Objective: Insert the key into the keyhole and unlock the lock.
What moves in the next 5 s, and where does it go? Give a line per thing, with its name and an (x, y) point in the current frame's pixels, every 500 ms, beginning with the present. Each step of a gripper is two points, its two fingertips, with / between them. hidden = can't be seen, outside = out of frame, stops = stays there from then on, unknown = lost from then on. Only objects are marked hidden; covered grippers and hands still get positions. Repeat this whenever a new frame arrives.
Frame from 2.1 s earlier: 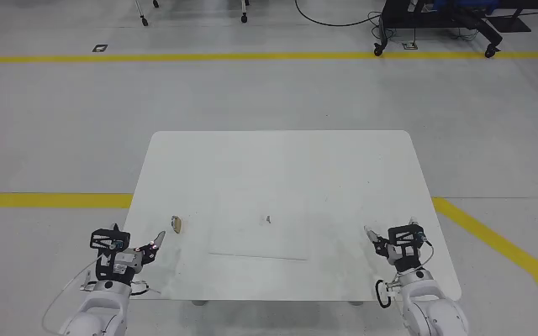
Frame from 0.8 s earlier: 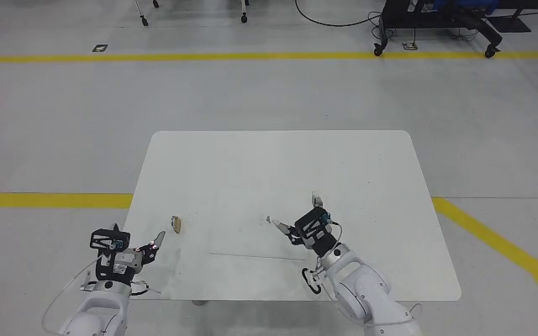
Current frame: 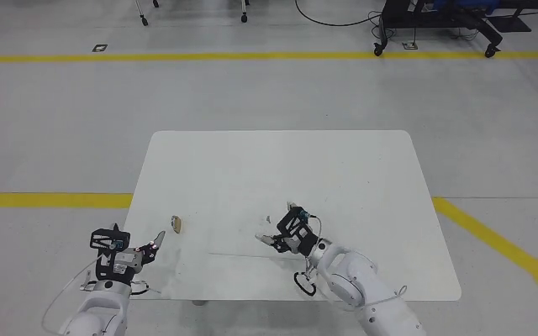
small silver key: (268, 219) hidden hidden hidden hidden hidden hidden hidden hidden (284, 207) (279, 208)
robot's right gripper: (256, 239)/(289, 203) (249, 241)/(279, 209) (261, 227)/(271, 217) (259, 226)/(270, 216) (266, 217)/(266, 217) (259, 224)/(274, 211) (250, 231)/(280, 204) (265, 213)/(265, 213) (261, 206)/(262, 205) (285, 202)/(285, 202) (286, 204)/(287, 203)

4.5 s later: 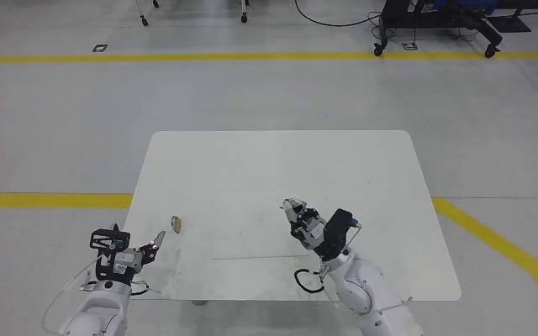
small silver key: (284, 207) (280, 208) (275, 208) (270, 210) (264, 213) (260, 215) (257, 218) (255, 220) (251, 218) stops
robot's left gripper: (113, 227)/(167, 235) (113, 227)/(167, 235) (159, 217)/(193, 234) (236, 227)/(234, 242) (245, 232)/(240, 240) (254, 221)/(255, 224) (257, 222)/(258, 223) (254, 224)/(254, 224) (249, 222)/(249, 222) (247, 221)/(247, 221) (242, 221)/(241, 222)
robot's right gripper: (284, 201)/(284, 201) (286, 204)/(287, 203) (286, 204)/(286, 204) (270, 199)/(270, 199) (266, 202)/(266, 202) (261, 205)/(261, 205) (257, 209)/(257, 209) (259, 211)/(259, 211) (257, 215)/(257, 212) (254, 218)/(254, 218) (253, 221)/(253, 221)

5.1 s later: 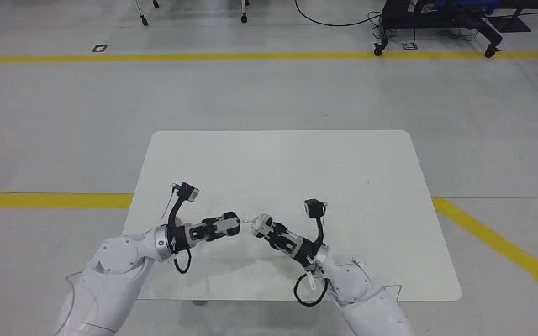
small silver key: (248, 222) (256, 215) (263, 210) (263, 210) (263, 210) (263, 210) (263, 210) (261, 211) (270, 206) (299, 191) (327, 176)
brass padlock: (176, 224) (176, 224) (176, 224) (176, 224) (176, 224) (179, 222) (198, 219) (224, 218) (234, 215) (261, 208) (288, 201)
robot's left gripper: (239, 221)/(236, 221) (155, 226)/(166, 225) (136, 245)/(175, 230) (155, 239)/(181, 229) (157, 226)/(179, 220) (170, 220)/(170, 220) (193, 217)/(193, 217) (220, 216)/(220, 216) (233, 205)/(233, 204) (282, 198)/(282, 198) (280, 199)/(280, 199)
robot's right gripper: (253, 221)/(253, 221) (268, 210)/(268, 210) (268, 210)/(268, 210) (268, 210)/(268, 210) (268, 210)/(268, 210) (268, 210)/(268, 210) (268, 210)/(268, 210) (268, 210)/(268, 210) (293, 188)/(293, 188) (315, 184)/(315, 184) (331, 177)/(331, 177)

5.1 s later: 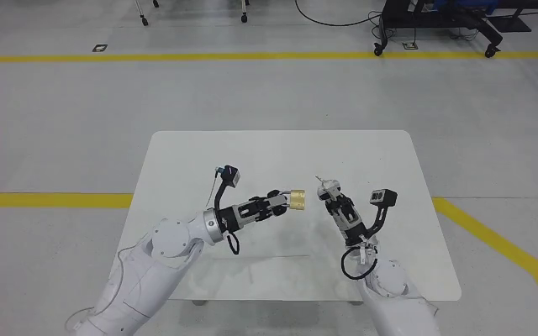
small silver key: (321, 180) (320, 185) (305, 187) (313, 185) (321, 185) (331, 189) (341, 194) (343, 200) (334, 218) (345, 233) (354, 227)
brass padlock: (293, 199) (315, 196) (301, 199) (292, 198) (286, 199) (289, 209) (292, 218) (292, 215) (293, 206) (297, 219) (292, 224)
robot's left gripper: (286, 198)/(286, 198) (308, 194)/(308, 194) (306, 193)/(306, 193) (297, 195)/(297, 194) (296, 196)/(296, 196) (297, 207)/(297, 207) (294, 224)/(294, 224) (292, 226)/(292, 225) (298, 211)/(298, 210) (298, 226)/(298, 225) (296, 247)/(296, 246)
robot's right gripper: (325, 181)/(325, 181) (324, 186)/(324, 186) (311, 188)/(311, 188) (298, 186)/(298, 186) (327, 191)/(327, 190) (331, 194)/(331, 194) (351, 189)/(351, 189) (349, 199)/(350, 199) (334, 222)/(334, 222) (358, 240)/(358, 240) (358, 227)/(358, 226)

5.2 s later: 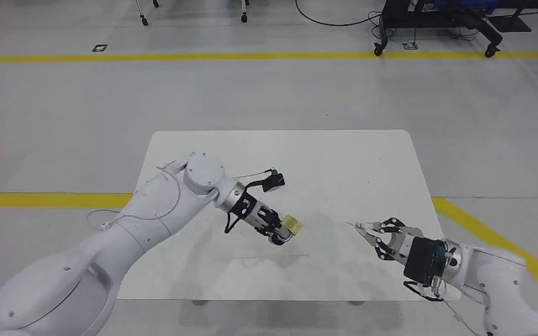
small silver key: (353, 224) (349, 217) (347, 208) (342, 204) (337, 201) (328, 206) (324, 207) (344, 197) (346, 197) (343, 200) (325, 214)
brass padlock: (290, 228) (305, 224) (313, 225) (316, 225) (317, 225) (318, 226) (317, 223) (289, 222) (300, 219) (308, 224) (305, 229)
robot's left gripper: (290, 238)/(290, 238) (310, 233)/(311, 233) (314, 236)/(315, 236) (309, 241)/(309, 241) (316, 238)/(316, 238) (321, 236)/(321, 237) (319, 234)/(320, 234) (276, 225)/(277, 226) (300, 226)/(301, 227) (304, 233)/(304, 233) (298, 233)/(298, 234)
robot's right gripper: (354, 228)/(354, 227) (349, 217)/(350, 217) (349, 211)/(349, 210) (347, 204)/(348, 203) (338, 198)/(338, 198) (326, 210)/(327, 209) (324, 208)/(324, 208) (346, 198)/(346, 198) (347, 199)/(347, 199) (347, 199)/(347, 198) (326, 216)/(326, 215)

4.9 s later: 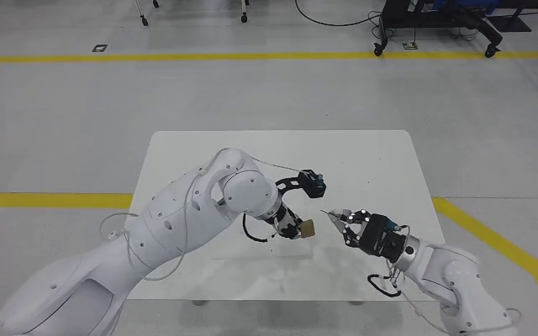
small silver key: (327, 213) (318, 221) (321, 224) (332, 213) (345, 201) (357, 198) (374, 192) (383, 186) (374, 183) (367, 184) (352, 188)
brass padlock: (304, 229) (306, 228) (307, 225) (315, 224) (323, 224) (328, 226) (335, 222) (337, 210) (330, 205) (324, 206) (334, 219)
robot's left gripper: (298, 234)/(298, 234) (299, 231)/(299, 231) (301, 225)/(301, 226) (306, 218)/(306, 218) (323, 227)/(323, 227) (322, 227)/(322, 228) (334, 214)/(334, 214) (338, 208)/(338, 208) (330, 206)/(330, 205) (324, 205)/(324, 205) (336, 221)/(336, 220)
robot's right gripper: (327, 214)/(328, 214) (318, 223)/(318, 222) (319, 225)/(319, 224) (338, 210)/(338, 210) (349, 201)/(350, 200) (365, 199)/(366, 199) (379, 194)/(380, 193) (387, 191)/(387, 191) (375, 184)/(375, 184) (369, 187)/(369, 187) (359, 190)/(359, 190)

